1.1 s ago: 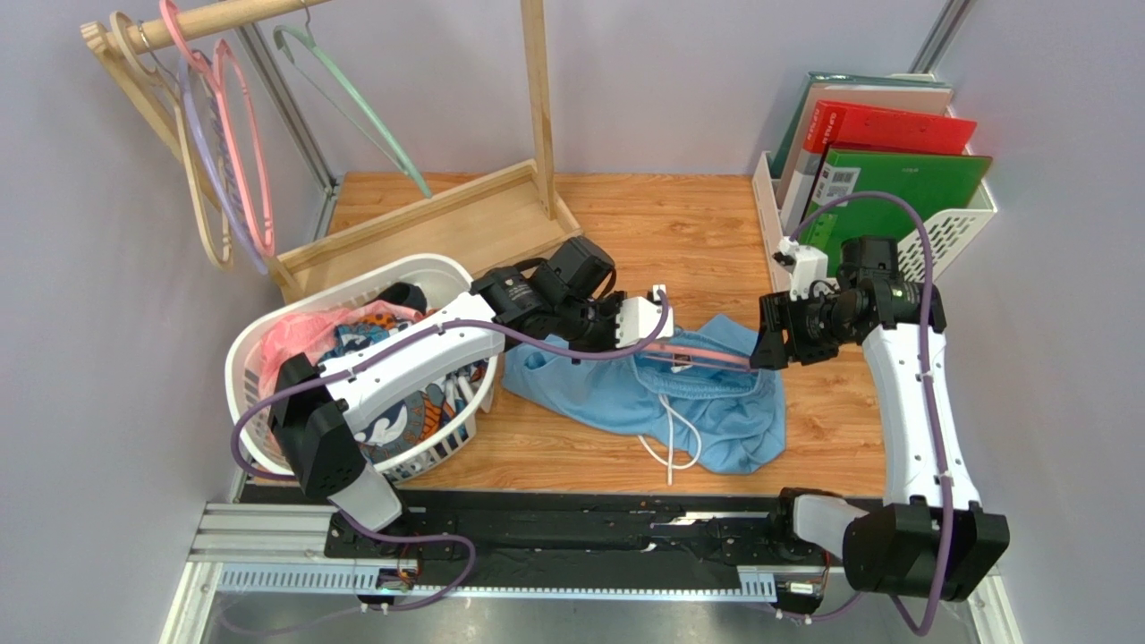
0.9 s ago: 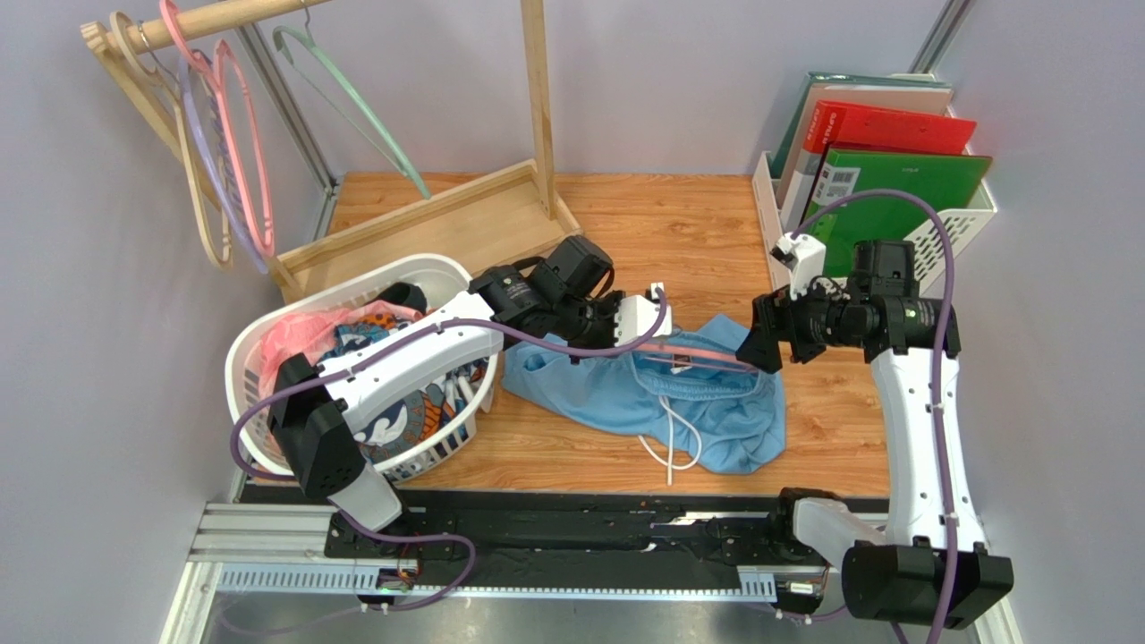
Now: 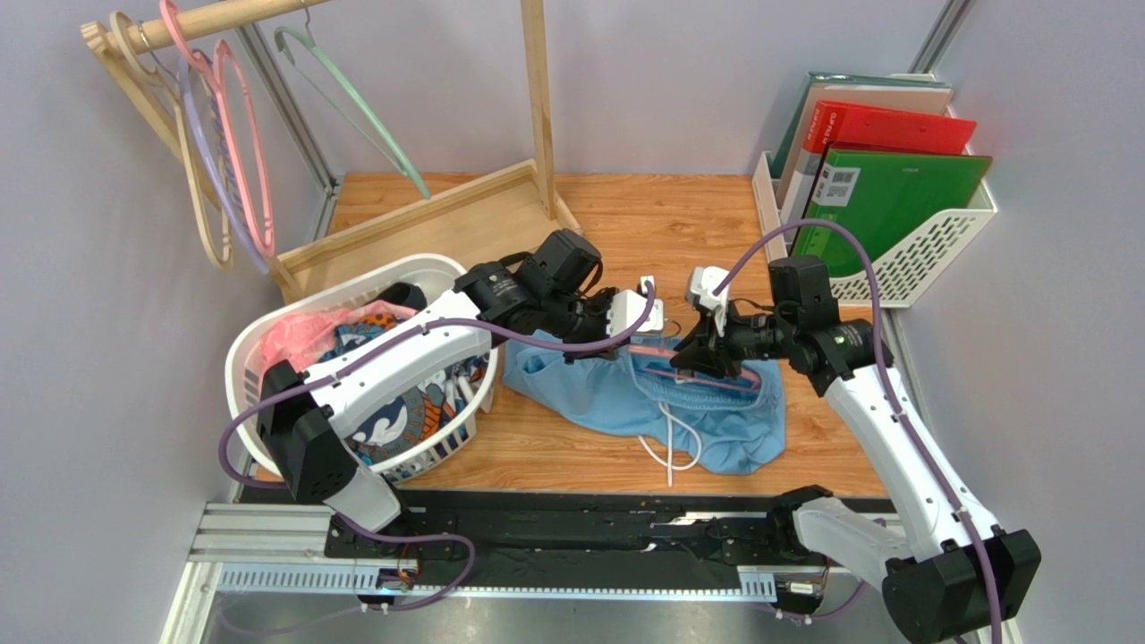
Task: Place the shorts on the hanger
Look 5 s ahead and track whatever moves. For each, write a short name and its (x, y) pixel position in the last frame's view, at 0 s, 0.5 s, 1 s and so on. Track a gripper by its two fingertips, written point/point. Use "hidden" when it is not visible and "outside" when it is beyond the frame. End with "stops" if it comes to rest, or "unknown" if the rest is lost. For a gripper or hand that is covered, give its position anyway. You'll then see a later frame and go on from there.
light blue shorts: (655, 394) (655, 392) (656, 373) (655, 332) (645, 305) (639, 303) (633, 289) (619, 275) (579, 229) (546, 183) (528, 155)
pink hanger: (689, 358) (685, 347) (686, 318) (682, 261) (652, 220) (632, 215) (627, 201) (608, 178) (566, 110) (528, 51) (506, 18)
robot's left gripper: (616, 352)/(616, 356) (605, 329)/(605, 339) (568, 297)/(571, 328) (572, 215)/(592, 251) (639, 263)/(661, 282) (651, 275)/(672, 284) (657, 274)/(657, 274) (634, 249)/(634, 249) (594, 176)/(594, 176) (567, 80)/(567, 80) (541, 48)/(541, 48)
robot's right gripper: (672, 360)/(674, 353) (677, 349)/(678, 346) (698, 352)/(699, 349) (697, 249)/(700, 248) (652, 218)/(654, 218) (634, 218)/(637, 219) (631, 209)/(634, 210) (614, 176)/(667, 181) (750, 113)/(807, 133) (752, 122)/(809, 142) (751, 140)/(809, 158)

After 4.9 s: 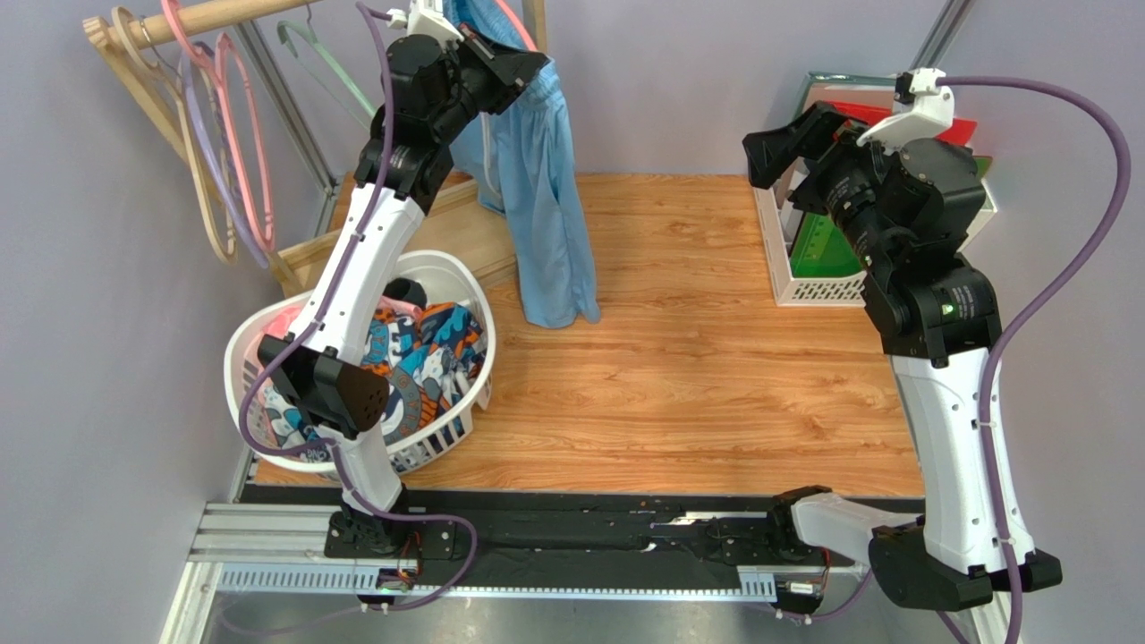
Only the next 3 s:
robot's left gripper: (543, 55)/(543, 55) (534, 33)/(534, 33) (526, 47)/(546, 30) (489, 46)/(527, 20) (530, 73)/(579, 91) (548, 251)/(573, 291) (506, 331)/(528, 372)
robot's right gripper: (753, 136)/(811, 154) (748, 144)/(805, 162) (746, 148)/(802, 166) (749, 151)/(805, 168) (756, 199)/(817, 207) (744, 306)/(806, 280) (739, 399)/(787, 356)

